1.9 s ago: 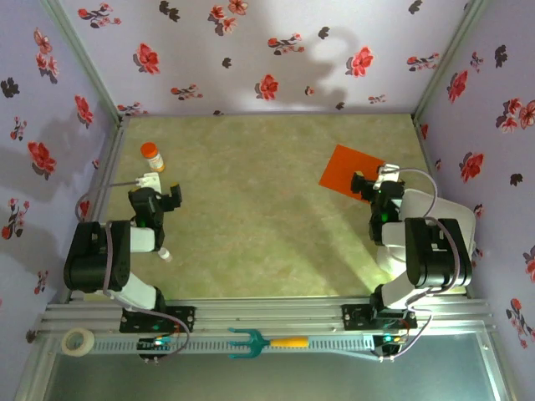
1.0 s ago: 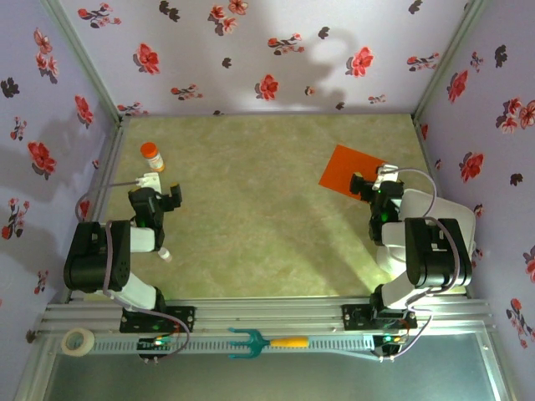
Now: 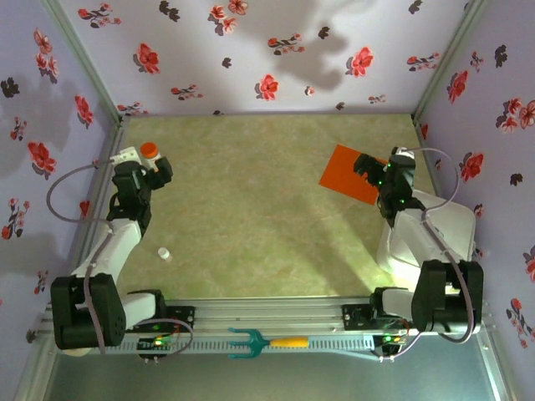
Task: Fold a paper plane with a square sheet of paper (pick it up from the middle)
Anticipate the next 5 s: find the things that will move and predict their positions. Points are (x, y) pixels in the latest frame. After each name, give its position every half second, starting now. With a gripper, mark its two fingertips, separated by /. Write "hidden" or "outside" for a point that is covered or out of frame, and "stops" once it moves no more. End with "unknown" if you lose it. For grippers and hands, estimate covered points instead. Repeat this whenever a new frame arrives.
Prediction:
orange square paper sheet: (355, 174) (355, 174) (355, 174) (354, 175) (339, 183) (329, 188) (317, 194) (297, 204) (280, 213) (274, 217) (274, 218)
robot's left gripper: (131, 171)/(160, 160) (176, 168)/(200, 159) (228, 172)/(254, 170) (232, 174)/(258, 173) (230, 175)/(255, 174) (236, 176)/(260, 174) (244, 177)/(268, 176) (233, 179)/(258, 178) (219, 183)/(246, 181) (224, 189)/(249, 187) (253, 204)/(276, 205)
robot's right gripper: (364, 159)/(389, 173) (353, 161)/(374, 178) (346, 165)/(366, 182) (342, 167)/(362, 184) (323, 180)/(345, 195) (323, 174)/(345, 188) (322, 179)/(343, 193) (293, 196)/(316, 205) (274, 207)/(297, 213) (285, 203)/(308, 212) (307, 207)/(331, 219)

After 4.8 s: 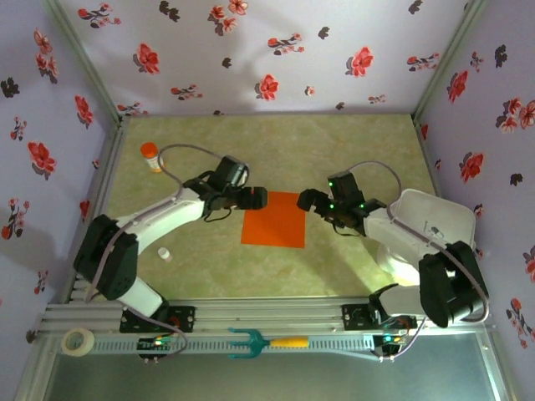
orange square paper sheet: (274, 218) (274, 218) (274, 218) (274, 218) (274, 218) (274, 218) (274, 218) (273, 218) (274, 218) (283, 206) (290, 206)
robot's left gripper: (239, 199)/(263, 198) (255, 210)/(280, 211) (259, 215)/(285, 216) (258, 216)/(285, 217) (261, 216)/(288, 217) (261, 218)/(287, 219) (261, 218)/(287, 218) (264, 217)/(281, 218) (267, 216)/(278, 216) (275, 200)/(284, 198) (282, 209)/(289, 205)
robot's right gripper: (302, 202)/(326, 213) (313, 207)/(338, 220) (315, 205)/(339, 218) (315, 204)/(338, 218) (316, 205)/(339, 218) (316, 206)/(340, 220) (316, 207)/(340, 220) (317, 207)/(340, 220) (322, 203)/(345, 218) (328, 198)/(350, 213) (319, 197)/(338, 211)

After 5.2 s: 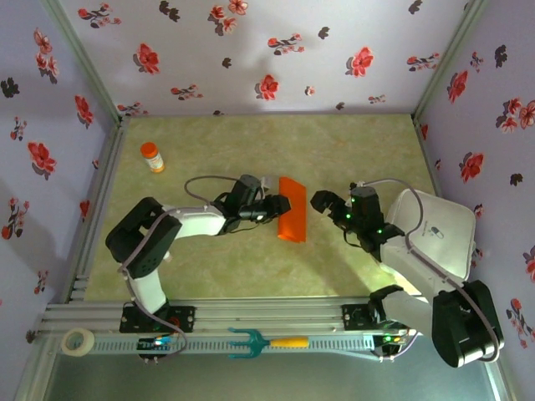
orange square paper sheet: (292, 210) (289, 216) (286, 218) (283, 220) (281, 221) (280, 221) (279, 222) (279, 222) (279, 222) (281, 225) (282, 228)
robot's left gripper: (285, 211)/(291, 207) (283, 217)/(290, 213) (277, 224)/(286, 219) (270, 222)/(284, 218) (265, 221)/(276, 218) (263, 222)/(275, 220) stops
robot's right gripper: (315, 198)/(334, 213) (312, 202)/(331, 217) (312, 202)/(330, 216) (311, 204)/(329, 219) (308, 204)/(326, 219) (307, 205)/(325, 220) (306, 206)/(324, 221) (301, 207)/(315, 220) (294, 214)/(297, 217) (287, 217)/(288, 218) (290, 225)/(290, 225)

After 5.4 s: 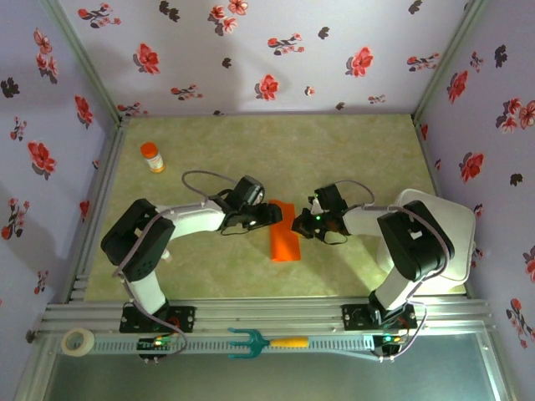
robot's right gripper: (292, 231)/(293, 231) (292, 230)/(292, 230) (292, 230)/(292, 230) (291, 226)/(295, 230) (319, 216)/(326, 223) (318, 220)/(325, 227) (317, 220)/(324, 227) (316, 220)/(323, 227) (313, 218)/(320, 225) (313, 217)/(321, 223) (308, 223)/(317, 228)

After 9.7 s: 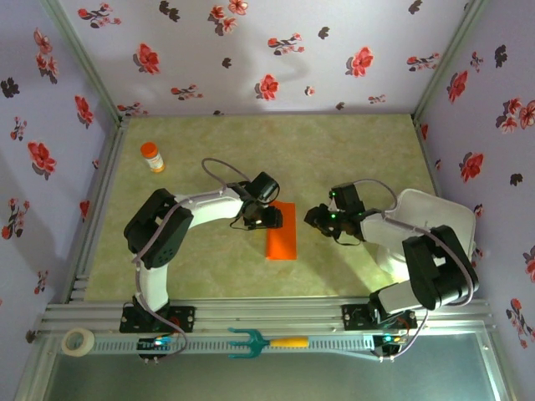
robot's right gripper: (306, 220)/(313, 225) (307, 223)/(313, 228) (306, 223)/(311, 227) (306, 223)/(312, 227) (306, 223)/(312, 227) (306, 223)/(312, 227) (306, 222)/(311, 226) (304, 221)/(309, 225) (297, 223)/(297, 223) (288, 222)/(288, 222) (289, 226)/(289, 226)

